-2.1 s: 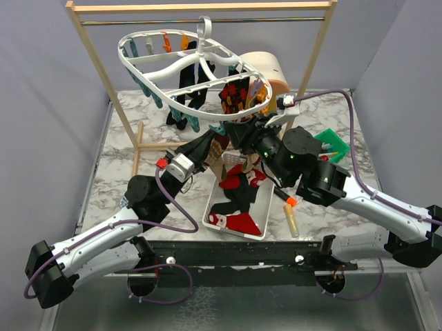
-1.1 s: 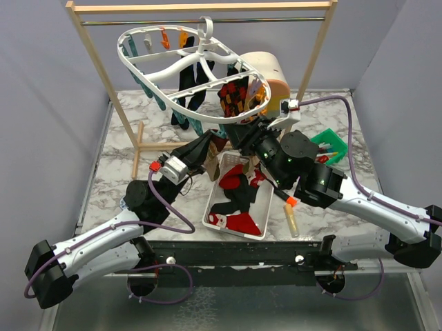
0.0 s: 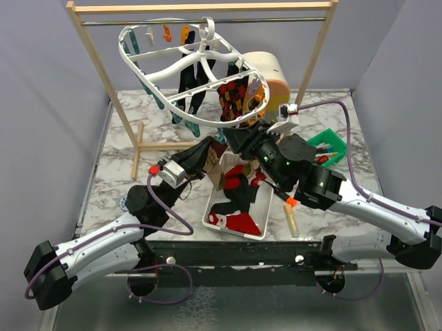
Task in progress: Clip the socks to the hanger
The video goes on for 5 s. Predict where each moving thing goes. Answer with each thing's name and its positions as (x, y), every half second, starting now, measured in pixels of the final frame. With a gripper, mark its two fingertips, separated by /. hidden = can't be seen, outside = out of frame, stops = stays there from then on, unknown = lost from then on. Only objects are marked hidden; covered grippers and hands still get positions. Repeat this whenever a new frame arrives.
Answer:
maroon and tan striped sock: (215, 163) (216, 161) (226, 184) (227, 190) (224, 189) (232, 186) (238, 178) (242, 177) (239, 178) stops
robot's left gripper: (212, 137)/(212, 137) (211, 139)/(211, 139) (223, 158)/(223, 158) (230, 171)/(230, 171) (226, 170)/(226, 170) (224, 167)/(225, 169) (220, 155)/(229, 170) (228, 153)/(236, 169) (231, 154)/(239, 170) (233, 153)/(241, 170) (237, 161)/(239, 167)
robot's right gripper: (226, 129)/(231, 130) (230, 132)/(243, 132) (242, 154)/(256, 146) (237, 168)/(247, 158) (231, 177)/(240, 167) (234, 174)/(234, 174) (243, 164)/(243, 164) (244, 161)/(244, 161) (245, 160)/(245, 160) (241, 161)/(241, 161) (239, 163)/(239, 163)

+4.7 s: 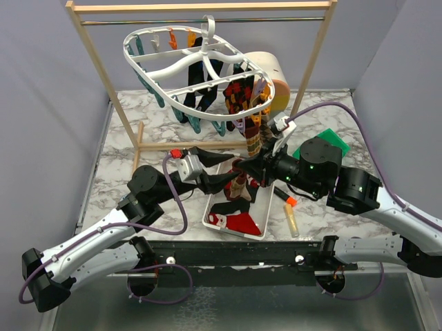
maroon and tan striped sock: (238, 180) (236, 180) (233, 181) (228, 179) (224, 172) (222, 169) stops
robot's left gripper: (235, 156)/(241, 170) (238, 165)/(238, 165) (235, 163)/(235, 163) (232, 162)/(232, 162) (221, 151)/(221, 151) (218, 149)/(218, 149) (218, 152)/(218, 152) stops
robot's right gripper: (239, 163)/(239, 163) (240, 162)/(240, 162) (244, 161)/(246, 160) (248, 154)/(264, 145) (239, 133)/(260, 124) (235, 125)/(260, 118) (226, 127)/(253, 122) (227, 119)/(253, 116) (227, 118)/(249, 115) (232, 117)/(245, 115) (233, 117)/(243, 115)

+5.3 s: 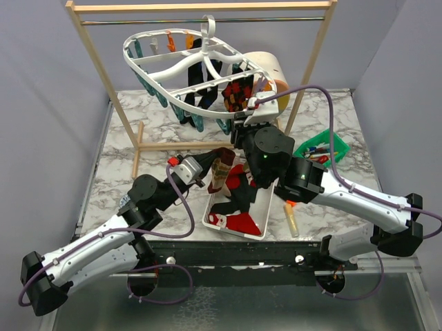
maroon and tan striped sock: (221, 170) (223, 155) (222, 157) (221, 152) (222, 153) (221, 155) (221, 157) stops
robot's left gripper: (219, 150)/(219, 150) (221, 135)/(221, 135) (221, 134)/(221, 134) (221, 132)/(221, 132) (222, 132)/(222, 132) (222, 130)/(222, 130) (221, 129)/(221, 129) (221, 130)/(221, 130) (218, 133)/(218, 133) (216, 138)/(216, 138) (216, 137)/(216, 137)
robot's right gripper: (234, 116)/(243, 115) (236, 116)/(245, 115) (235, 117)/(243, 116) (233, 117)/(242, 116) (232, 117)/(241, 117) (231, 118)/(239, 117) (230, 119)/(238, 118) (227, 121)/(235, 121) stops

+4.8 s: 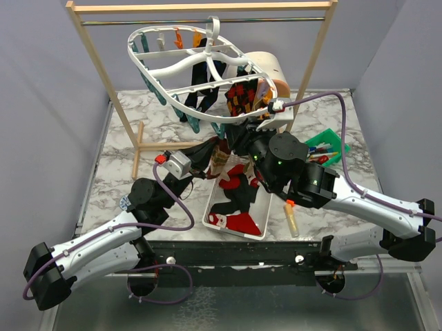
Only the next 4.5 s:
maroon and tan striped sock: (219, 159) (217, 157) (215, 156) (214, 156) (215, 160) (215, 159) (215, 157) (215, 157) (228, 154) (231, 152)
robot's left gripper: (216, 138)/(216, 138) (214, 134)/(214, 134) (213, 134)/(213, 134) (213, 134)/(213, 134) (212, 139)/(212, 139) (215, 136)/(215, 136) (215, 135)/(215, 135) (213, 135)/(213, 135) (188, 136)/(214, 153) (181, 150)/(206, 149)
robot's right gripper: (226, 123)/(233, 123) (225, 124)/(232, 124) (225, 124)/(232, 124) (223, 124)/(230, 124) (223, 127)/(230, 127) (221, 128)/(228, 128) (219, 129)/(226, 129) (214, 133)/(231, 132) (238, 151)/(260, 147) (259, 154)/(284, 157)

